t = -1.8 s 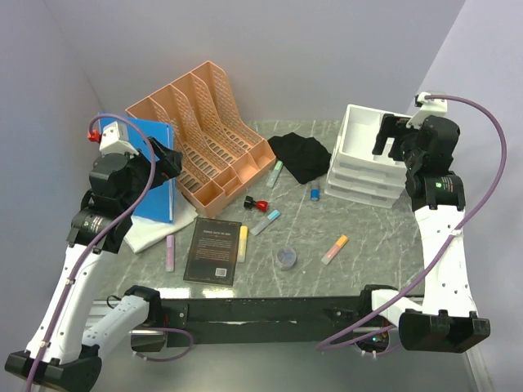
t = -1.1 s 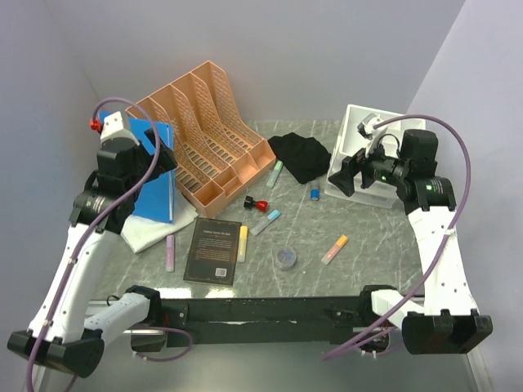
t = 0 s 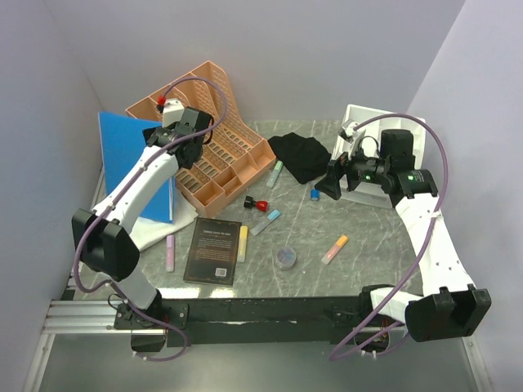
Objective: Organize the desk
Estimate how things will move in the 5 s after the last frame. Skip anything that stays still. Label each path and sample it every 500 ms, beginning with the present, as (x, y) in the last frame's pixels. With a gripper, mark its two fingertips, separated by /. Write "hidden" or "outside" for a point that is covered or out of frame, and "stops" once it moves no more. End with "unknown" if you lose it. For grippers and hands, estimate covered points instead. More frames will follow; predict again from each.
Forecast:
blue folder: (139, 167) (139, 167) (145, 162) (150, 156) (157, 127) (165, 102) (178, 106) (185, 113) (185, 111) (186, 117) (189, 126)
robot's left gripper: (153, 158)/(182, 150) (154, 160)/(173, 156) (157, 157)/(157, 157) (145, 157)/(145, 157) (155, 133)/(155, 133) (159, 95)/(159, 95) (173, 93)/(173, 93) (191, 109)/(191, 109) (202, 110)/(202, 110) (194, 123)/(215, 117) (184, 106)/(207, 96)
robot's right gripper: (315, 185)/(331, 168) (314, 186)/(330, 169) (312, 188)/(327, 170) (289, 199)/(297, 175) (270, 197)/(275, 171) (273, 195)/(280, 168) (275, 195)/(283, 169) (276, 197)/(285, 171) (278, 200)/(287, 174) stops

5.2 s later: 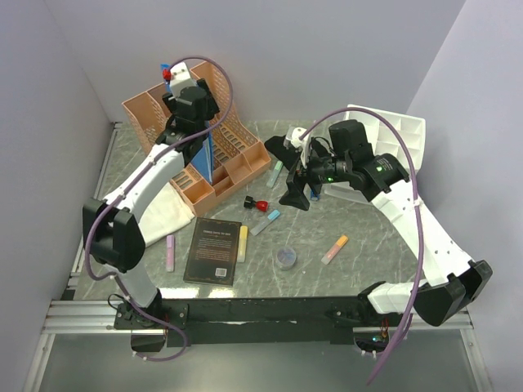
blue folder: (190, 129) (187, 116) (180, 92) (181, 104) (182, 117) (183, 127) stops
robot's left gripper: (186, 106)/(207, 97) (194, 101)/(194, 101) (190, 91)/(190, 91) (190, 106)/(190, 106) (180, 118)/(208, 111) (176, 104)/(208, 97) (199, 157)/(225, 155) (251, 177)/(271, 179) (269, 187)/(288, 190) (272, 184)/(291, 187) (288, 181)/(305, 178)
robot's right gripper: (280, 200)/(288, 174) (280, 200)/(289, 174) (281, 201)/(290, 175) (282, 200)/(291, 174) (284, 202)/(294, 176) (308, 195)/(321, 171) (329, 190)/(346, 169) (363, 165)/(382, 150) (379, 173)/(390, 159) (379, 168)/(380, 166) (372, 162)/(372, 162)

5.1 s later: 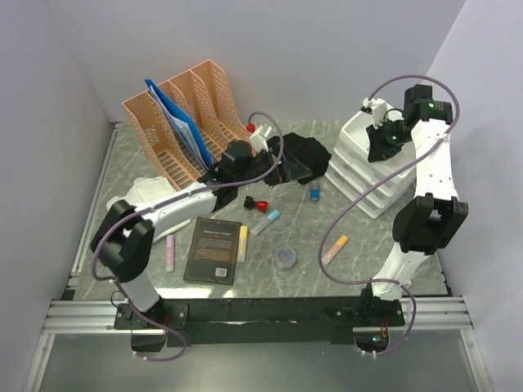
robot's left gripper: (295, 176)/(311, 172) (319, 167)/(329, 157) (343, 162)/(351, 149) (351, 154)/(360, 140) (353, 151)/(364, 135) (355, 149)/(360, 140) (344, 140)/(347, 133) (339, 139)/(343, 126) (353, 158)/(359, 143) (358, 152)/(363, 139) (355, 148)/(357, 145)
robot's right gripper: (370, 159)/(370, 159) (363, 151)/(363, 151) (363, 148)/(363, 148) (363, 146)/(363, 146) (364, 146)/(364, 146) (367, 146)/(367, 146) (370, 147)/(370, 147) (373, 148)/(373, 148) (368, 147)/(368, 147) stops

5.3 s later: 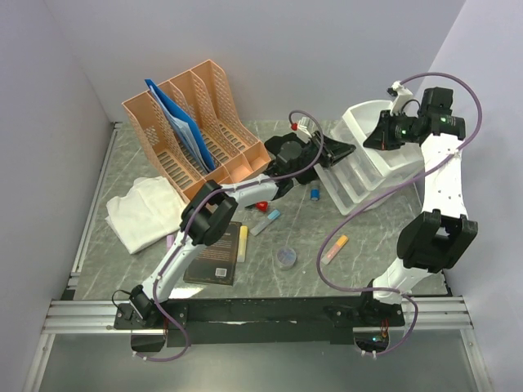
white drawer unit: (378, 154) (380, 152) (383, 150) (389, 149) stops
small round clear container: (285, 258) (285, 258) (285, 258) (285, 258) (285, 258) (285, 258) (285, 258) (285, 258) (285, 258) (287, 249) (291, 221)
robot's left gripper: (353, 147)/(354, 145) (344, 147)/(345, 145) (334, 149)/(335, 147) (324, 153)/(326, 146) (297, 158)/(314, 153) (248, 153)/(275, 153) (208, 171)/(237, 167) (197, 190)/(224, 182) (205, 210)/(229, 200) (208, 209)/(231, 198) (219, 210)/(237, 198)
robot's right gripper: (366, 145)/(366, 144) (364, 143)/(365, 143) (368, 143)/(368, 143) (375, 151)/(375, 151) (376, 156)/(390, 145) (362, 158)/(377, 141) (314, 221)/(312, 195) (291, 262)/(285, 236) (277, 269)/(281, 245) (281, 271)/(287, 248) (282, 259)/(287, 244)

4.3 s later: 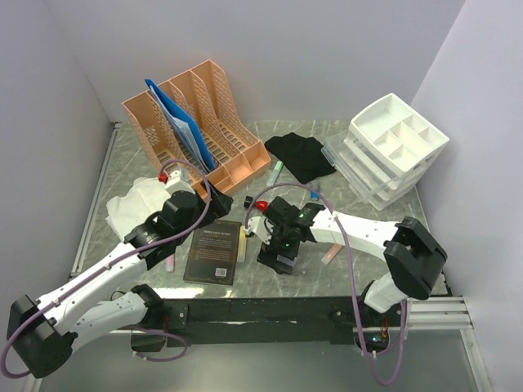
clear plastic drawer: (368, 158) (368, 158) (368, 158) (368, 158) (368, 158) (368, 158) (368, 158) (368, 158) (384, 150) (391, 146) (391, 145)
small round clear container: (285, 258) (289, 230) (293, 203) (336, 148) (353, 147) (355, 146) hidden hidden hidden hidden hidden
robot's left gripper: (208, 209)/(230, 198) (213, 211)/(233, 200) (247, 209)/(262, 199) (264, 203)/(279, 195) (262, 206)/(278, 199) (261, 208)/(277, 200) (261, 208)/(277, 201) (256, 204)/(273, 197) stops
robot's right gripper: (279, 272)/(284, 248) (283, 269)/(287, 253) (286, 209)/(293, 195) (328, 156)/(340, 142) (355, 158)/(367, 145) (355, 158)/(368, 144) (352, 151)/(363, 138) (333, 180)/(333, 180) (347, 162)/(352, 160) (353, 154)/(374, 144) (348, 150)/(356, 144)

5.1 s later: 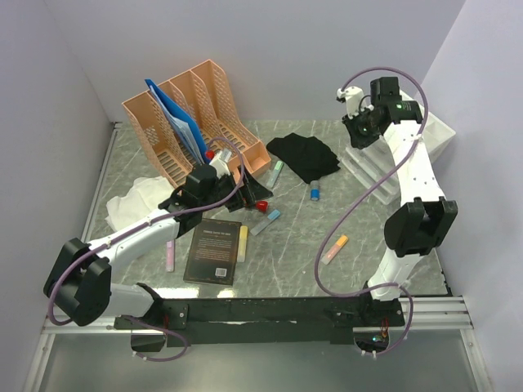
white drawer unit: (397, 145) (398, 144) (398, 144) (398, 144) (397, 144) (395, 147) (386, 152) (378, 157) stops
clear plastic drawer: (391, 145) (399, 140) (400, 140) (400, 140) (399, 140) (396, 142) (388, 148) (380, 152) stops
robot's left gripper: (254, 200)/(271, 193) (253, 198)/(270, 191) (252, 197)/(269, 190) (251, 197)/(268, 191) (252, 196)/(269, 190) (279, 190)/(294, 184) (310, 192)/(323, 186) (328, 175)/(339, 168) (330, 171)/(340, 159) (333, 165)/(342, 151) (338, 162)/(348, 148)
robot's right gripper: (352, 146)/(354, 145) (361, 157)/(373, 151) (352, 158)/(369, 146) (389, 135)/(406, 127) (383, 146)/(389, 144) (376, 147)/(376, 147) (368, 148)/(368, 148) (361, 149)/(361, 149) stops

